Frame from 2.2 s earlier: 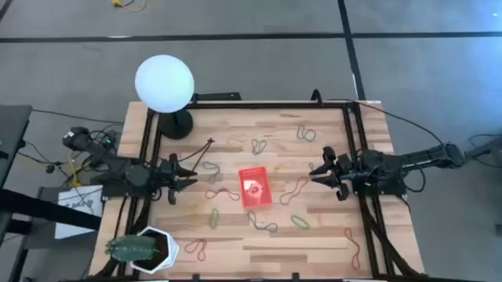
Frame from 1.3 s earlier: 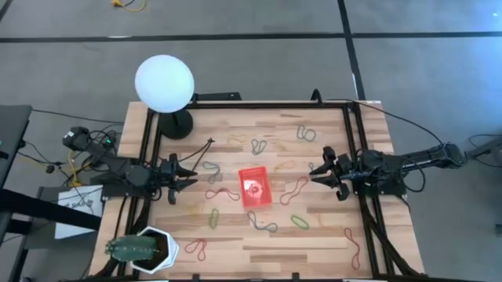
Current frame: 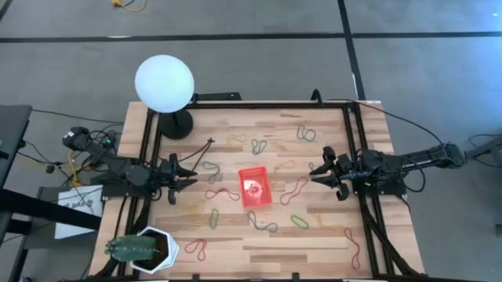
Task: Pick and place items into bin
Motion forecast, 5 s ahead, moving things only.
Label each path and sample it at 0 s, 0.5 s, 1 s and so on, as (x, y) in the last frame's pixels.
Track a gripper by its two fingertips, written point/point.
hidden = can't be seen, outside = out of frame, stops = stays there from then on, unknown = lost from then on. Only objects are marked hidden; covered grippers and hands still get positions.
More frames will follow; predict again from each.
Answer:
robot's left gripper: (197, 175)/(197, 180) (197, 175)/(197, 180) (197, 175)/(197, 180) (197, 175)/(197, 180) (197, 175)/(197, 180) (197, 175)/(197, 180) (197, 172)/(197, 178) (197, 172)/(197, 178) (195, 162)/(196, 168) (194, 160)/(196, 165) (192, 158)/(195, 162)

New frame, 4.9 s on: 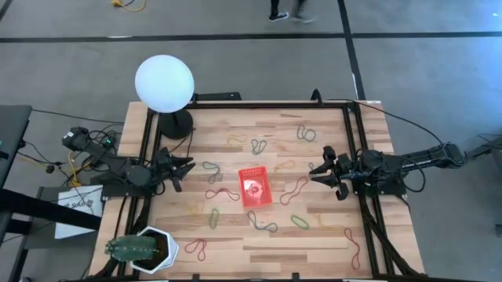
robot's left gripper: (193, 159)/(195, 163) (192, 157)/(194, 161) (187, 146)/(189, 151) (182, 139)/(185, 145) (180, 138)/(182, 143) (184, 133)/(188, 138) (187, 131)/(191, 137) (189, 134)/(192, 139) (189, 134)/(193, 139) (192, 135)/(196, 141) (197, 139)/(201, 145)
robot's right gripper: (311, 178)/(309, 173) (311, 178)/(309, 173) (311, 178)/(309, 173) (311, 178)/(309, 173) (311, 178)/(309, 173) (315, 169)/(313, 163) (335, 156)/(333, 150) (321, 139)/(322, 135) (321, 140)/(321, 135) (318, 162)/(321, 159) (314, 174)/(317, 171)

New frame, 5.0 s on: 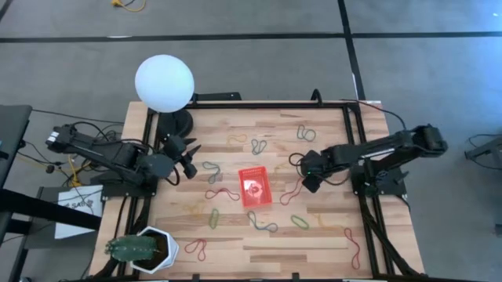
robot's left gripper: (197, 139)/(201, 145) (197, 140)/(201, 146) (197, 140)/(201, 146) (197, 140)/(201, 146) (197, 140)/(201, 146) (197, 140)/(201, 146) (197, 140)/(201, 146) (199, 145)/(202, 151) (203, 154)/(206, 161) (207, 158)/(211, 164) (214, 162)/(217, 167)
robot's right gripper: (314, 174)/(317, 171) (312, 175)/(315, 171) (308, 175)/(311, 172) (308, 172)/(311, 168) (313, 172)/(317, 168) (314, 171)/(315, 170) (271, 174)/(271, 174) (253, 187)/(253, 187) (250, 187)/(250, 184) stops

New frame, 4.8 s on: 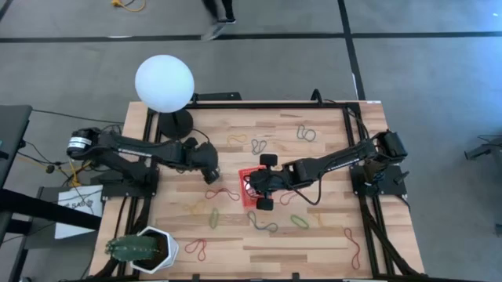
gray rubber band: (212, 172) hidden hidden hidden hidden hidden hidden (252, 188) stops
robot's left gripper: (209, 157)/(213, 163) (213, 164)/(216, 170) (218, 167)/(218, 167) (239, 163)/(239, 163) (251, 175)/(251, 175) (252, 181)/(252, 181) (252, 178)/(252, 180) (252, 169)/(253, 173) (222, 134)/(224, 139) (202, 139)/(204, 142) (199, 140)/(201, 144)
robot's right gripper: (252, 186)/(252, 181) (253, 186)/(253, 182) (256, 189)/(257, 185) (279, 193)/(280, 188) (290, 181)/(291, 176) (288, 181)/(289, 176) (288, 181)/(289, 176) (297, 164)/(299, 160) (315, 132)/(318, 129) (305, 135)/(308, 133) (298, 141)/(300, 139)

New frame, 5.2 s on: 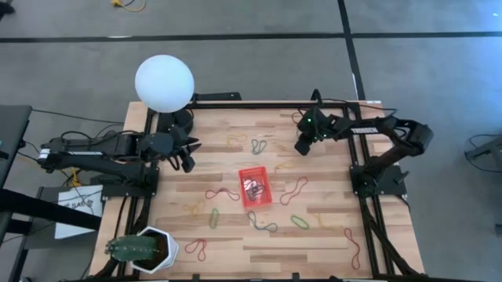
robot's right gripper: (298, 137)/(299, 135) (297, 134)/(299, 132) (299, 137)/(300, 135) (299, 136)/(301, 134) (299, 137)/(301, 135) (299, 137)/(301, 134) (297, 138)/(300, 134) (295, 136)/(295, 136) (271, 150)/(271, 150) (256, 175)/(256, 175) (251, 175)/(251, 175)

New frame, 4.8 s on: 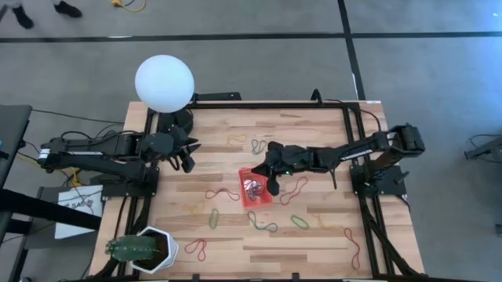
gray rubber band: (258, 146) (258, 146) (258, 146) (258, 146) (258, 146) (258, 146) (258, 146) (258, 147) (258, 147) (258, 147) (264, 159)
robot's left gripper: (198, 140)/(200, 144) (199, 141)/(201, 145) (211, 155)/(213, 158) (228, 152)/(230, 155) (233, 142)/(236, 144) (231, 131)/(236, 136) (242, 134)/(247, 140) stops
robot's right gripper: (251, 171)/(251, 171) (255, 178)/(255, 176) (255, 175)/(255, 171) (258, 174)/(258, 170) (258, 176)/(258, 171) (260, 176)/(260, 172) (265, 159)/(266, 155) (267, 142)/(268, 139) (262, 143)/(263, 140) (264, 145)/(264, 145) (265, 149)/(265, 149)

